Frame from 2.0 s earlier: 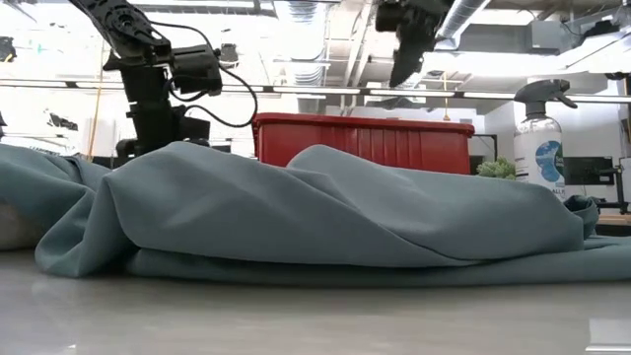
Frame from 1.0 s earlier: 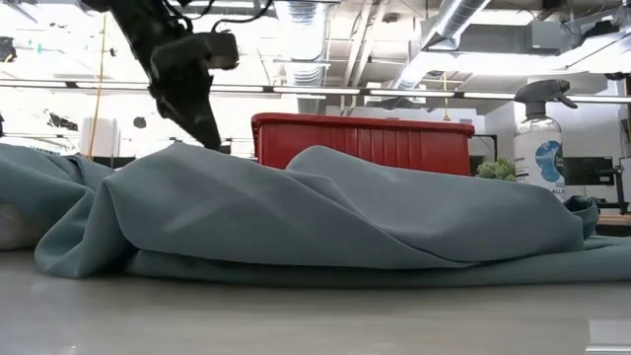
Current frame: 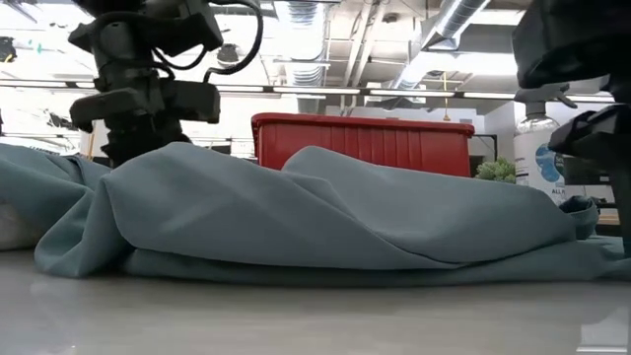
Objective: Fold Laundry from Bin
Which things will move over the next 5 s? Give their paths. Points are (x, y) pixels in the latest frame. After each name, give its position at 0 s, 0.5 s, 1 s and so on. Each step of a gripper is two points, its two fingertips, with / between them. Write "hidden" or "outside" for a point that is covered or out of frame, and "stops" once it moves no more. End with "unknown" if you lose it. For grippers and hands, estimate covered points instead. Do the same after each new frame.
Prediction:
grey-blue trousers: (306, 219) (325, 215) (345, 209) (330, 235) (323, 241) (321, 243) (321, 243) (321, 243) (320, 241) (304, 225) (295, 230)
robot's left gripper: (173, 211)/(165, 210) (142, 243)/(130, 245) (146, 243)/(134, 246) (146, 243)/(132, 246) (114, 211)/(94, 209) (89, 105)/(67, 86) (10, 106)/outside outside outside outside outside

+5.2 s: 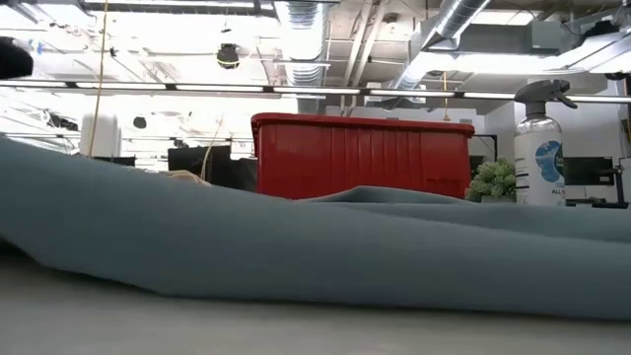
grey-blue trousers: (294, 239) (301, 248) (301, 248) (301, 248) (301, 248) (308, 247) (314, 247) stops
robot's left gripper: outside outside (59, 106)/(12, 76) (42, 133)/outside (48, 138)/(7, 116) (54, 152)/(16, 135) (14, 220)/outside (0, 235)/outside outside outside outside
robot's right gripper: outside outside (419, 67)/(433, 81) (363, 190)/(379, 197) (352, 244)/(369, 245) (390, 238)/(391, 237) (406, 212)/(408, 210) (424, 184)/(425, 182) outside outside outside

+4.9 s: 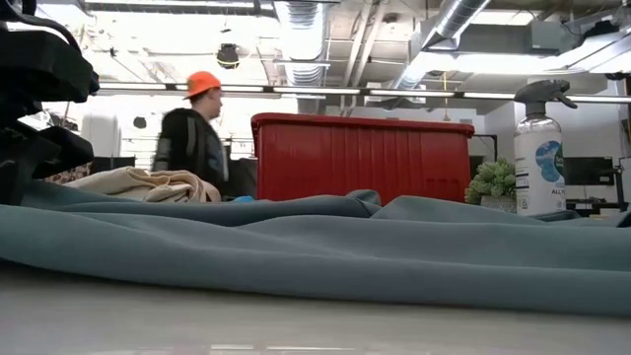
grey-blue trousers: (315, 248) (315, 248) (315, 248) (315, 248) (351, 204) (370, 192) (354, 189) (331, 228) (324, 257) stops
robot's left gripper: outside outside outside outside outside outside outside outside outside (16, 52)/outside (151, 37)/(126, 8)
robot's right gripper: outside outside outside outside (492, 25)/(492, 25) (494, 32)/(494, 32) outside outside outside (503, 37)/(496, 48) (372, 173)/(377, 178)

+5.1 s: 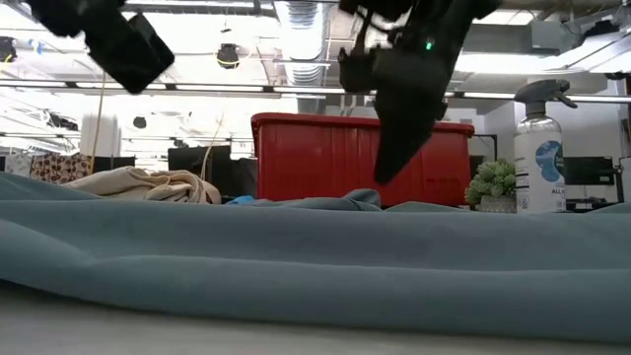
red plastic bin: (363, 173) (363, 173) (363, 173) (363, 173) (363, 173) (363, 173) (358, 177) (355, 179) stops
robot's left gripper: (154, 62)/(129, 36) (237, 64)/(241, 52) (254, 110)/(260, 107) (257, 169)/(257, 164) (238, 189)/(236, 185) (236, 136)/(238, 130) (235, 111)/(238, 104) (228, 147)/(229, 137) (229, 152)/(231, 141) (238, 153)/(238, 146) (237, 185)/(238, 179)
robot's right gripper: (374, 182)/(377, 184) (368, 156)/(368, 156) (389, 156)/(387, 159) (388, 156)/(386, 159) (389, 157)/(387, 160) (334, 120)/(337, 119) (293, 148)/(295, 146) (300, 102)/(301, 102) (292, 133)/(293, 132) (279, 117)/(281, 114) (330, 54)/(332, 54)

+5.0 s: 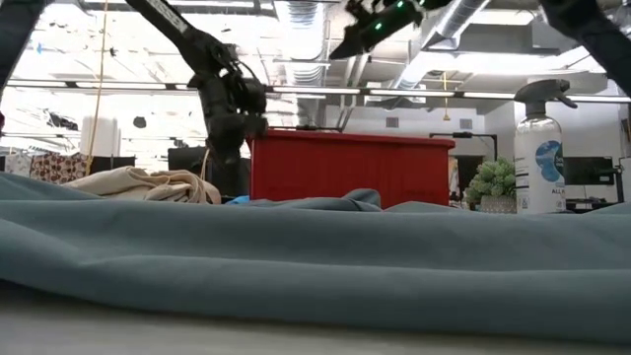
grey-blue trousers: (323, 259) (323, 259) (323, 259) (322, 259) (320, 259) (315, 255) (314, 254) (314, 254) (314, 254) (315, 252) (319, 245)
beige folded garment: (144, 192) (141, 192) (138, 190) (134, 188) (128, 186) (119, 184) stops
robot's left gripper: (237, 185)/(238, 179) (225, 211)/(225, 207) (214, 226)/(213, 221) (200, 221)/(200, 221) (192, 199)/(192, 199) (188, 164)/(188, 164) (183, 158)/(183, 157) (183, 158)/(183, 157) (183, 158)/(183, 158) (180, 157)/(180, 157) (185, 146)/(185, 145)
robot's right gripper: (330, 54)/(332, 54) (344, 64)/(346, 65) (369, 81)/(367, 83) (387, 95)/(387, 99) (401, 170)/(399, 172) (404, 189)/(399, 191) (416, 207)/(410, 207) (440, 226)/(431, 226) (447, 223)/(446, 223) (435, 196)/(434, 196) (438, 137)/(438, 137)

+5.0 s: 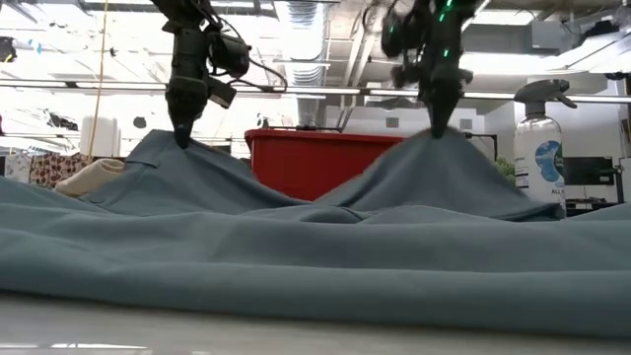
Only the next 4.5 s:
grey-blue trousers: (319, 245) (320, 230) (322, 214) (329, 202) (336, 191) (339, 186) (340, 182) (343, 187) (347, 195) (347, 195)
robot's left gripper: (185, 146)/(185, 145) (183, 106)/(183, 105) (157, 74)/(157, 73) (124, 89)/(124, 89) (102, 71)/(102, 71) (54, 56)/(53, 55) outside outside outside (87, 36)/(52, 4)
robot's right gripper: (438, 137)/(438, 137) (470, 94)/(470, 94) (502, 59)/(502, 59) (557, 6)/(556, 6) outside outside outside outside outside outside

